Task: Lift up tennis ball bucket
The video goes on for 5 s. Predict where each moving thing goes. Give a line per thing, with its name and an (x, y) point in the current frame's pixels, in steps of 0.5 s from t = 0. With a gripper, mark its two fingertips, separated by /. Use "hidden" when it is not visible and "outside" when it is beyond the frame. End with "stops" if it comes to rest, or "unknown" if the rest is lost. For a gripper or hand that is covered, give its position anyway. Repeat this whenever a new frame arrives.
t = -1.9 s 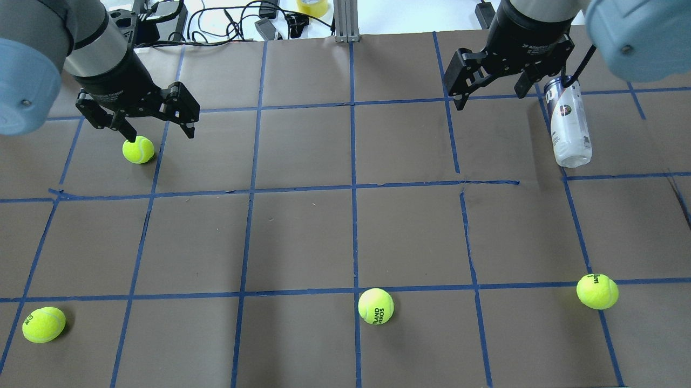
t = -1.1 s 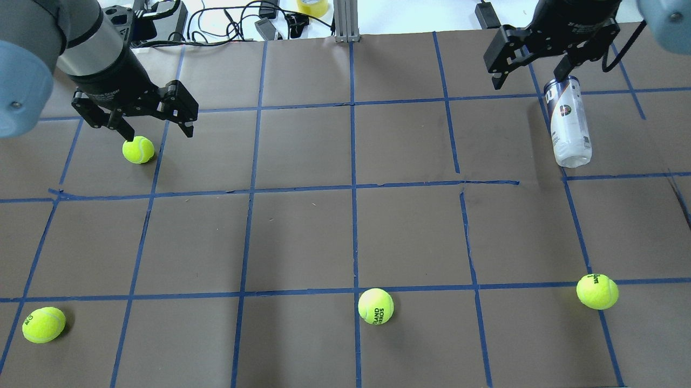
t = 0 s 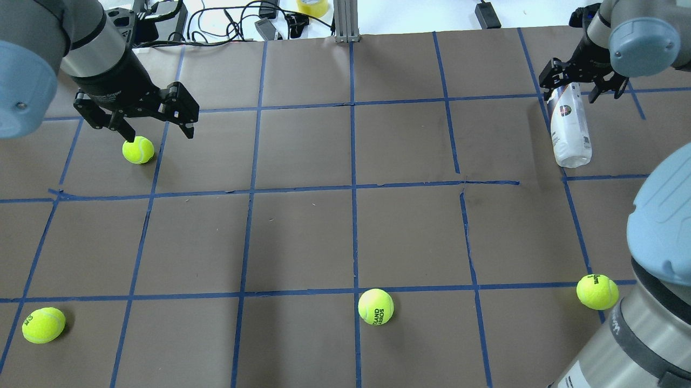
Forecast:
white and navy tennis ball can: (568, 121) (568, 121) (568, 121) (564, 120) (544, 115) (525, 110) (497, 108) (426, 124) (354, 160) (334, 175) (330, 180)
robot's left gripper: (136, 138)/(190, 134) (135, 138)/(190, 134) (135, 138)/(189, 134) (132, 137)/(187, 134) (125, 137)/(180, 133) (122, 136)/(177, 131) (120, 135)/(175, 130) (81, 131)/(137, 123) (61, 127)/(120, 122) stops
robot's right gripper: (548, 96)/(589, 99) (546, 109)/(585, 111) (546, 118)/(584, 119) (543, 124)/(580, 125) (547, 128)/(573, 129) (541, 119)/(562, 118) (484, 121)/(502, 113) (416, 143)/(424, 124) (352, 179)/(354, 157) (336, 189)/(336, 165) (335, 191)/(336, 157)

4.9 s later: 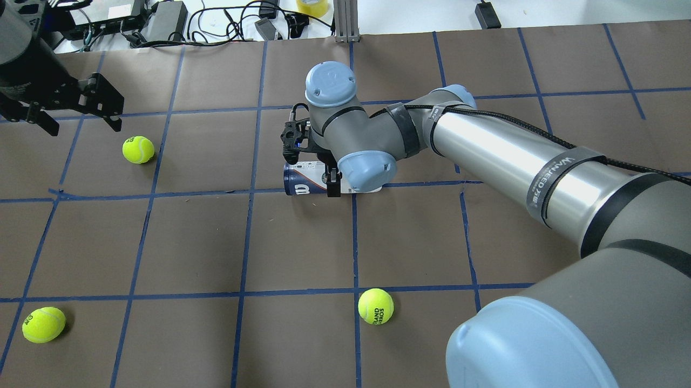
white and navy tennis ball can: (330, 180) (330, 180) (330, 180) (330, 180) (330, 180) (330, 180) (330, 180) (330, 180) (330, 180) (310, 155) (289, 128)
robot's left gripper: (59, 131)/(117, 127) (60, 132)/(118, 128) (74, 142)/(130, 138) (129, 151)/(174, 142) (203, 148)/(234, 132) (242, 147)/(265, 128) (271, 165)/(292, 146) (283, 175)/(302, 155) (291, 187)/(309, 168) (300, 176)/(305, 172) (294, 126)/(294, 126)
robot's right gripper: (335, 191)/(336, 160) (335, 186)/(336, 151) (358, 152)/(368, 117) (423, 128)/(446, 95) (465, 129)/(505, 104) (477, 117)/(538, 111) (482, 101)/(545, 100) (484, 96)/(546, 94) (484, 100)/(546, 99) stops

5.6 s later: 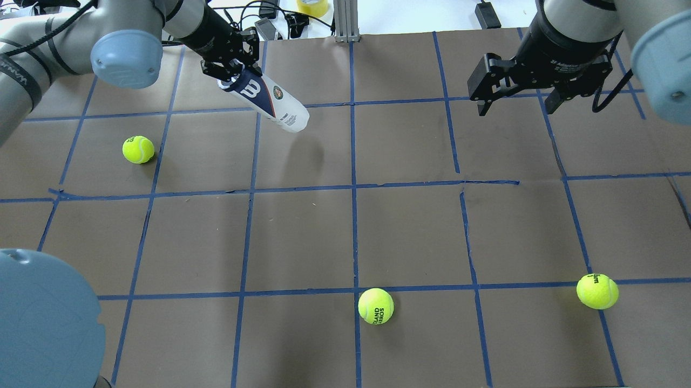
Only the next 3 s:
white and navy tennis ball can: (266, 98) (268, 106) (271, 114) stops
robot's left gripper: (258, 75)/(258, 75) (258, 76)/(258, 76) (276, 91)/(276, 91) (276, 101)/(286, 102) (255, 87)/(296, 91) (211, 69)/(260, 71) (137, 79)/(191, 77)

